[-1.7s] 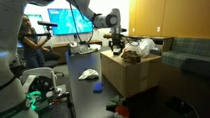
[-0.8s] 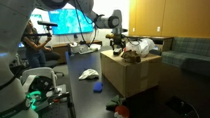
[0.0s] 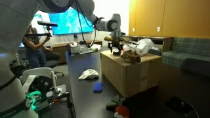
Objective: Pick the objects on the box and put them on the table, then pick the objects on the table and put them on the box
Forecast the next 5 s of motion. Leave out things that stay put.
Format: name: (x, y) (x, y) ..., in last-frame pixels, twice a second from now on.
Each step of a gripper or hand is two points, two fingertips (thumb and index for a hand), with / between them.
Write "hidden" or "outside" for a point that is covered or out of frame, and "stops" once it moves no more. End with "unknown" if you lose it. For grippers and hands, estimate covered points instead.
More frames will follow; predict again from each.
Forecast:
black whiteboard eraser: (117, 52) (114, 52) (110, 51) (103, 51) (96, 57) (89, 65) (87, 68) (86, 70) (84, 73) (83, 77) (83, 77)
hand on the left: (48, 37)/(50, 38) (46, 33)/(48, 34) (42, 29)/(44, 30) (36, 28)/(37, 29) (29, 29)/(31, 30) (27, 29)/(29, 30) (27, 32)/(29, 33) (27, 35)/(29, 36) (26, 37)/(29, 38) (25, 37)/(27, 38) (28, 37)/(30, 38)
hand on the right: (51, 49)/(52, 50) (50, 49)/(51, 51) (50, 50)/(51, 52) (46, 50)/(47, 52) (40, 51)/(41, 53) (38, 50)/(40, 52) stops
gripper: (119, 54)/(112, 53) (117, 54)/(113, 53) (112, 52)/(107, 52) (105, 53)/(100, 52) (98, 59)/(94, 58) (89, 68)/(85, 67) (84, 69)/(80, 68) (84, 72)/(80, 71) (85, 75)/(81, 74) (85, 76)/(80, 74) (86, 73)/(79, 71)

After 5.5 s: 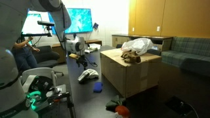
white cloth: (89, 74) (89, 74) (89, 74) (89, 74) (89, 74) (89, 74) (89, 74) (90, 74) (90, 74) (87, 69) (87, 60)
hand on the left: (31, 37)/(33, 38) (31, 37)/(33, 38) (31, 37)/(33, 38) (32, 38)/(34, 39) (33, 40)/(36, 41) (33, 41)/(36, 42) (32, 40)/(35, 42) (32, 40)/(34, 41) outside (33, 28)/(35, 29) (36, 25)/(38, 26)
gripper: (85, 70)/(79, 67) (83, 67)/(78, 65) (89, 68)/(84, 66) (88, 70)/(83, 68) (89, 71)/(84, 69) (92, 72)/(86, 70) (90, 73)/(85, 72) (92, 74)/(89, 73) (90, 72)/(90, 72) (88, 66)/(87, 66) (88, 57)/(87, 57)

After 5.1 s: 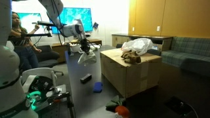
white cloth: (87, 58) (84, 49) (80, 43) (93, 38) (104, 34) (104, 42) (111, 48) (116, 50) (118, 51) stops
hand on the left: (37, 24)/(39, 25) (40, 22)/(42, 23) (46, 27)/(48, 28) (46, 27)/(48, 28) (47, 28)/(49, 29) (50, 32)/(52, 33) (51, 33)/(53, 34) (47, 28)/(49, 29) (40, 23)/(42, 24) (27, 20)/(31, 21) (19, 22)/(23, 22)
hand on the right: (40, 49)/(41, 51) (42, 50)/(43, 52) (44, 50)/(45, 52) (46, 50)/(47, 52) (48, 50)/(49, 52) (47, 50)/(48, 52) (46, 50)/(48, 52) (47, 50)/(48, 52) (46, 50)/(48, 53) (45, 52)/(46, 54) (45, 53)/(45, 55)
gripper: (88, 55)/(87, 55) (85, 45)/(84, 45) (82, 38)/(82, 38) (101, 33)/(101, 33) (106, 31)/(106, 30) (103, 38)/(102, 38) (114, 43)/(114, 43) (121, 46)/(119, 45) (112, 43)/(106, 41) (103, 43)/(96, 42) unknown

